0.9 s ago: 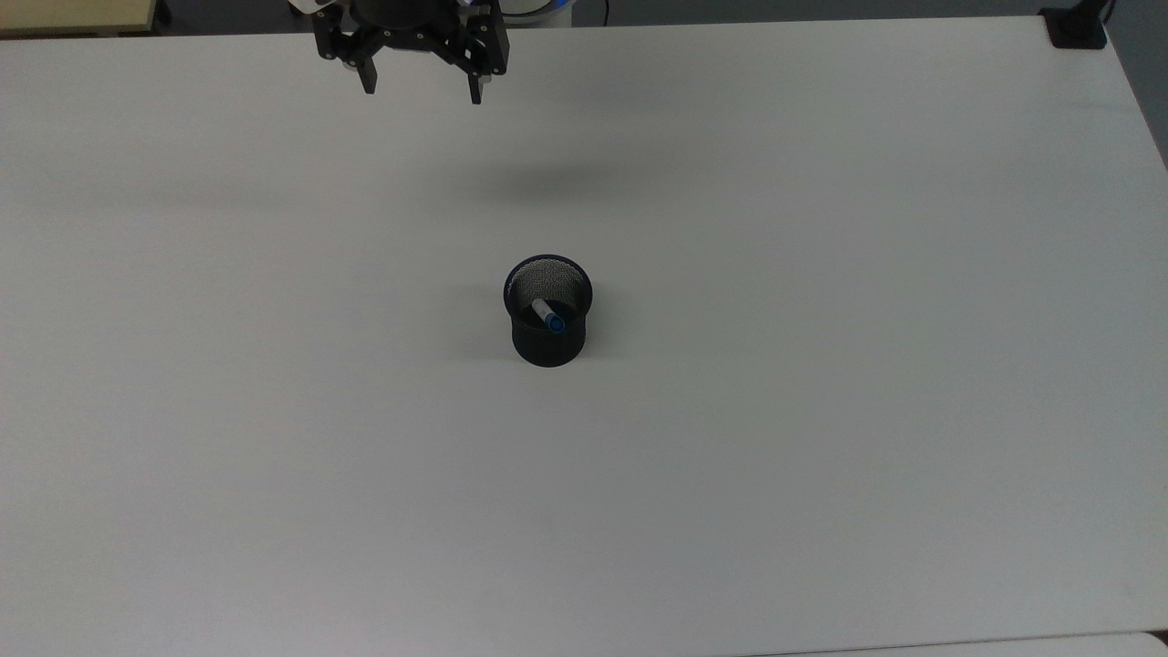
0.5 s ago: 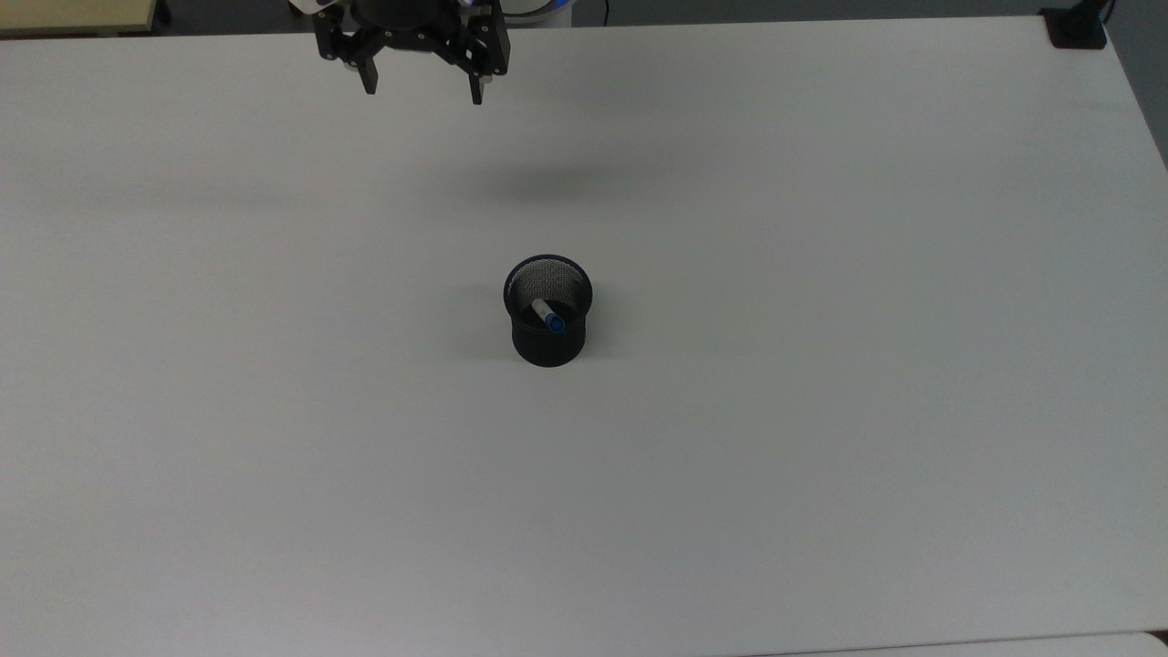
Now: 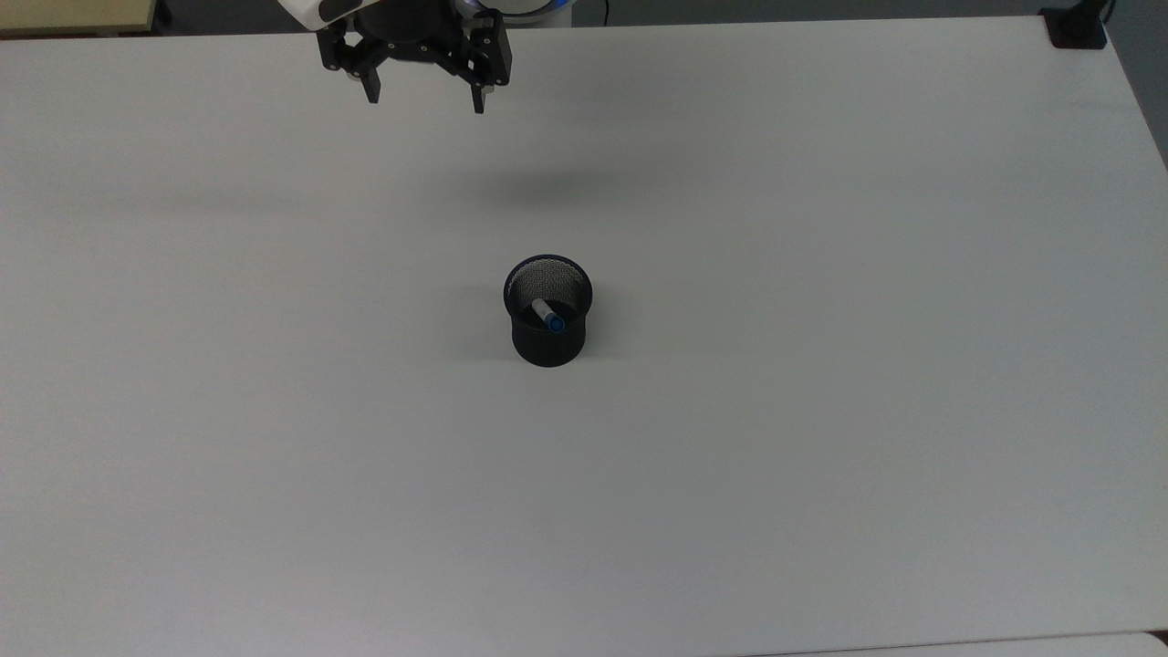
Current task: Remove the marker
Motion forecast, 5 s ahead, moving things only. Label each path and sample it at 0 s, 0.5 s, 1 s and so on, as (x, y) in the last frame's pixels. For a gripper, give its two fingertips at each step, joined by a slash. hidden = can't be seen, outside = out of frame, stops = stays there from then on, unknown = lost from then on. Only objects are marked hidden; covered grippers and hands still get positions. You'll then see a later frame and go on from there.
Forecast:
white marker with blue cap: (548, 316) (548, 316) (548, 316) (548, 316) (548, 316) (548, 316) (548, 316) (548, 316) (545, 313) (541, 262) (604, 184)
gripper: (380, 102)/(475, 110) (379, 102)/(475, 111) (379, 130)/(475, 138) (400, 228)/(490, 234) (506, 283)/(589, 284) (528, 318)/(597, 318) (547, 341)/(591, 340) (551, 345)/(566, 345) (541, 343)/(558, 343) (530, 285)/(548, 285) (582, 204)/(599, 204)

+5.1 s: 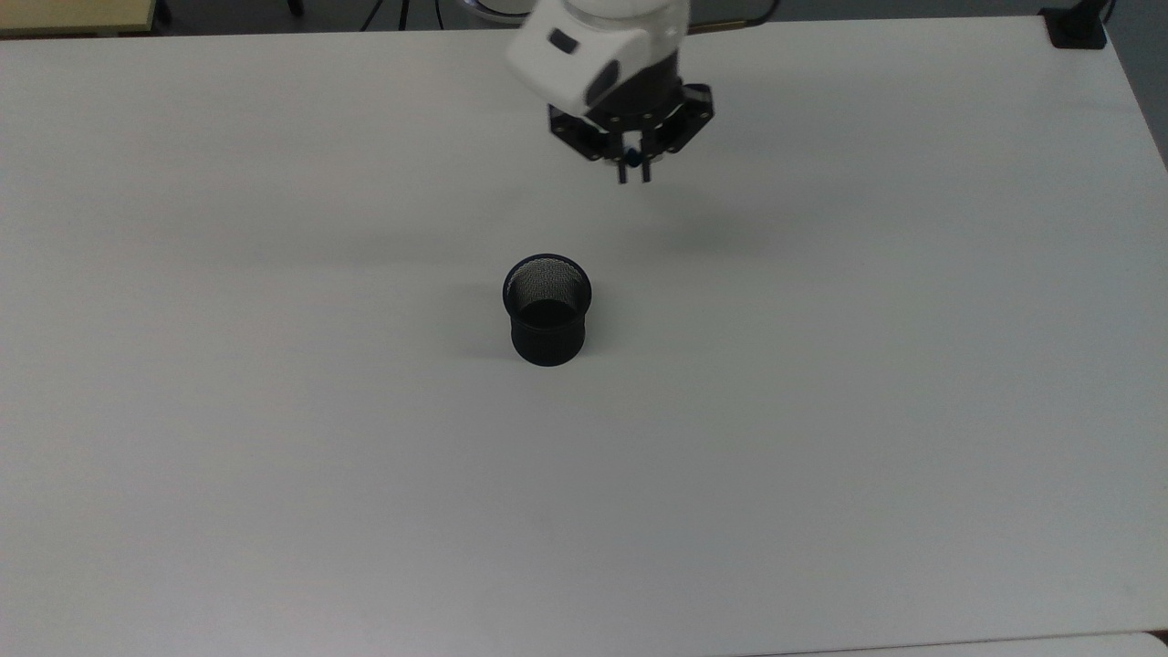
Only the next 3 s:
white marker with blue cap: (630, 159) hidden (695, 193) (688, 201) stops
gripper: (619, 182)/(636, 180) (684, 198)/(698, 196) (706, 231)/(719, 229) (692, 252)/(738, 250) (664, 249)/(744, 247) (495, 136)/(591, 136) (377, 74)/(476, 83)

